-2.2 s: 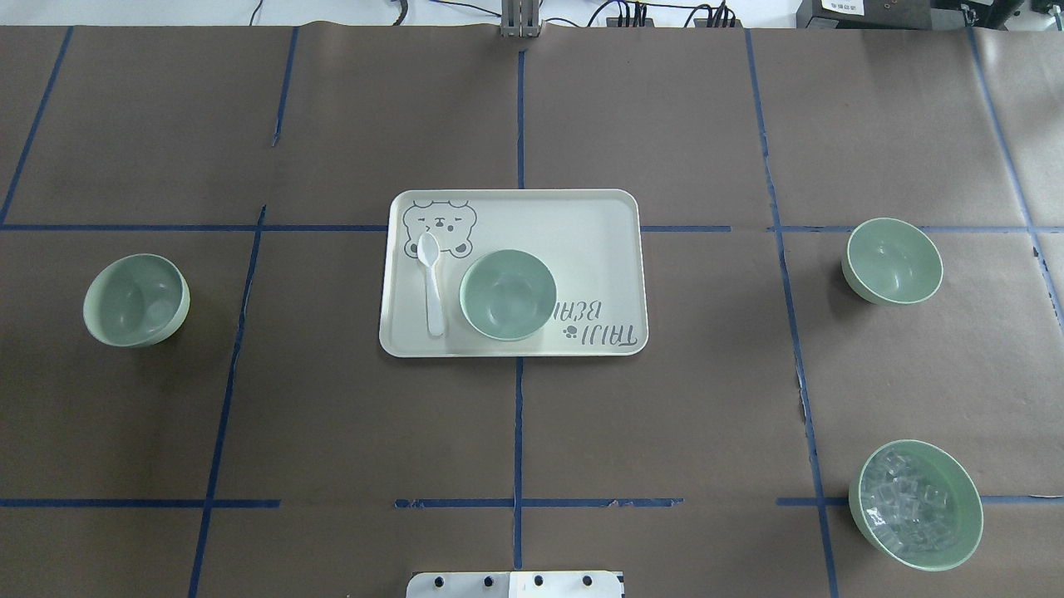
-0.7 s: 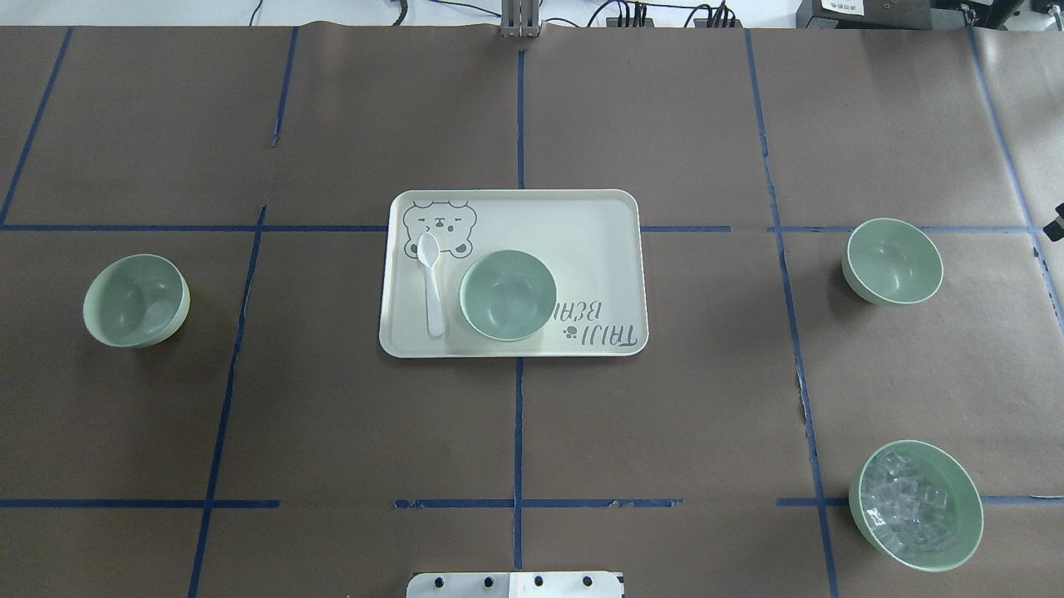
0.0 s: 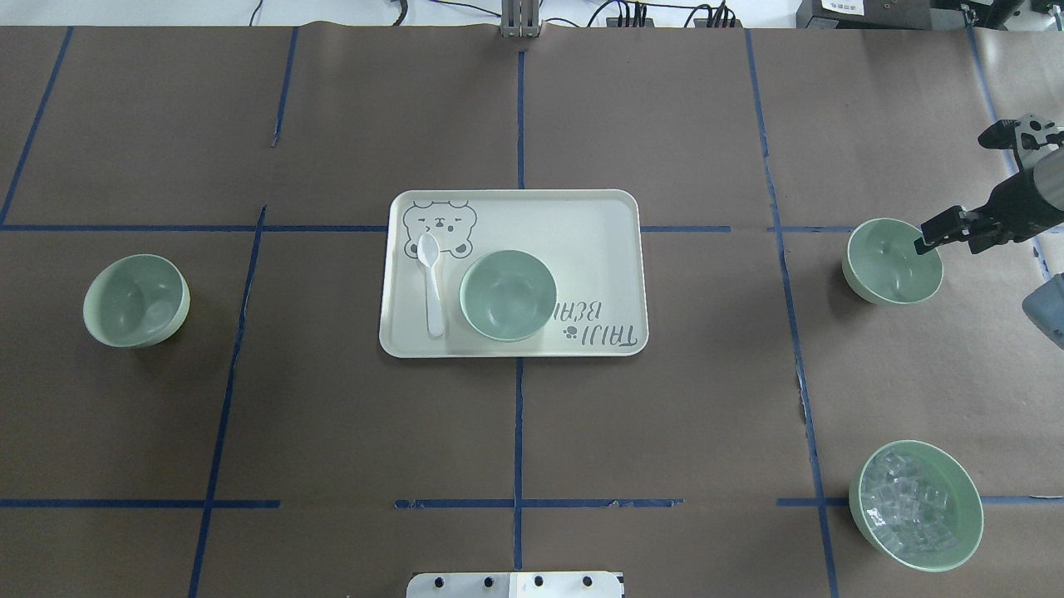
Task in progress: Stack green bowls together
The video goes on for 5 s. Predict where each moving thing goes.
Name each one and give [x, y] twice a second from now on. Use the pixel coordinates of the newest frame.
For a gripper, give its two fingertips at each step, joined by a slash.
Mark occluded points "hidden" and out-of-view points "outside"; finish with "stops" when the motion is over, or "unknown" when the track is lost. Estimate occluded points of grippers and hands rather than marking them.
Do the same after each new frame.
empty green bowl: [893, 261] [881, 254] [869, 248] [784, 249] [618, 259] [551, 261] [510, 262] [493, 267] [495, 272] [499, 277] [505, 287]
robot's right gripper: [921, 249]/[972, 248] [908, 262]/[951, 263] [912, 259]/[918, 260] [835, 257]/[837, 257] [636, 277]/[638, 278] [556, 287]/[559, 288] [540, 280]/[543, 281] [540, 286]/[543, 288] [543, 291]/[545, 292] [545, 292]/[547, 294] [526, 285]/[564, 299]

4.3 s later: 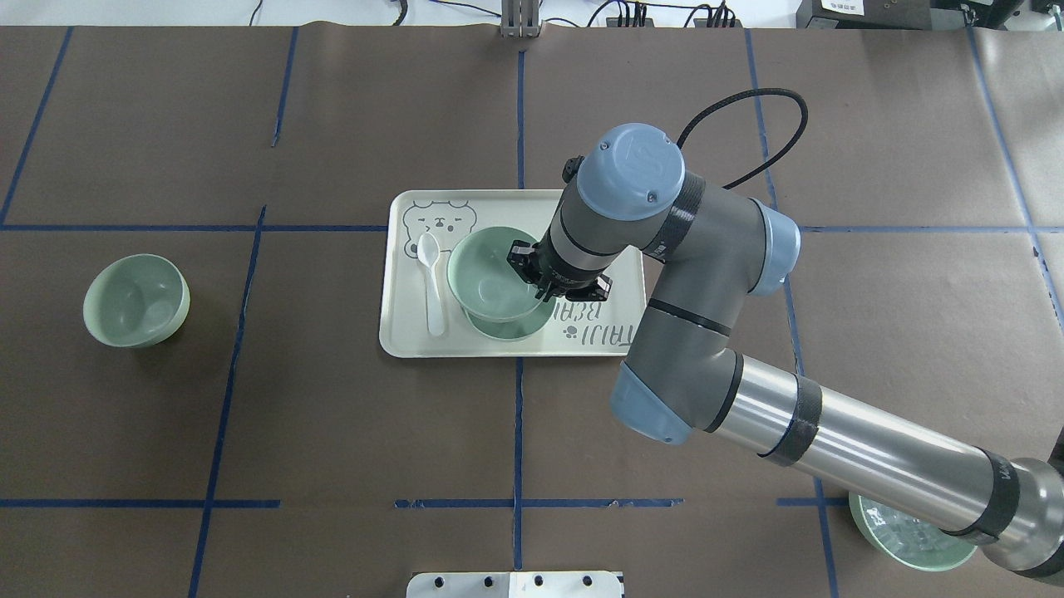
empty green bowl: [136, 301] [136, 301] [136, 301] [136, 301] [136, 301] [136, 301] [137, 301] [158, 287] [238, 244] [386, 253] [506, 262]
robot's left gripper: outside outside outside outside/[2, 217] [4, 234]/[60, 246] [55, 268]/[108, 277] [80, 291]/[125, 301] [115, 296]/[117, 297] [207, 242]/[210, 241] [421, 265]/[424, 263] [464, 286]/[467, 285]
robot's right gripper: [544, 292]/[547, 293] [535, 292]/[555, 300] [541, 257]/[601, 283] [681, 251]/[744, 268] [794, 256]/[857, 260] [801, 257]/[864, 261] [802, 257]/[864, 261] [801, 257]/[864, 260] [807, 255]/[870, 260] [818, 253]/[881, 259] [821, 254]/[884, 259]

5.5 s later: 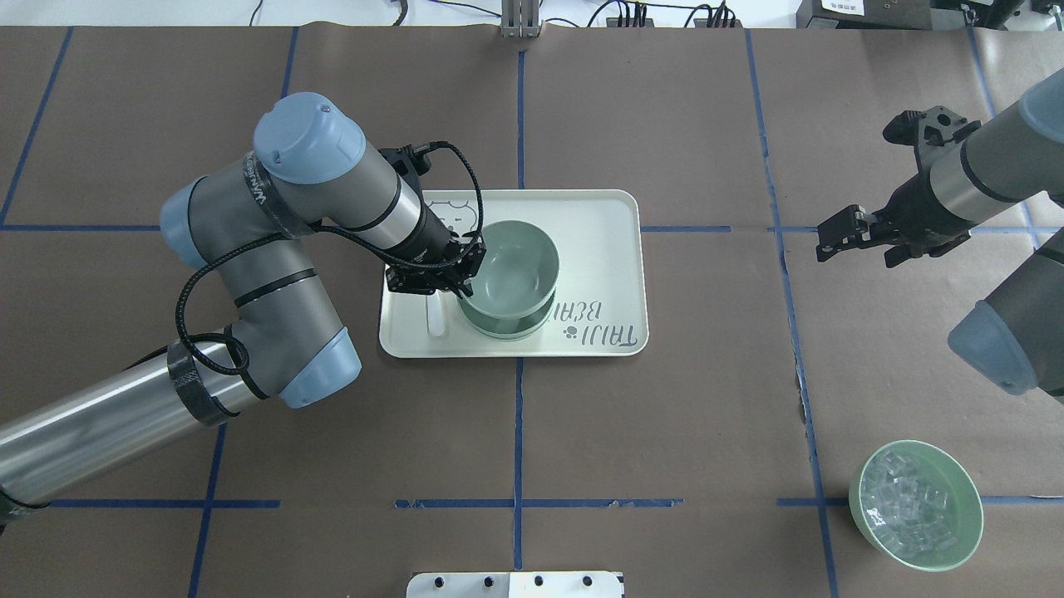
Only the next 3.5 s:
robot's left gripper: [465, 292]/[468, 291] [464, 296]/[469, 294] [418, 286]/[469, 266] [245, 241]/[303, 237] outside/[20, 208] outside outside outside
robot's right gripper: [821, 255]/[885, 260] [822, 255]/[885, 260] [825, 251]/[888, 256] [918, 209]/[981, 211] [1055, 183]/outside outside stops

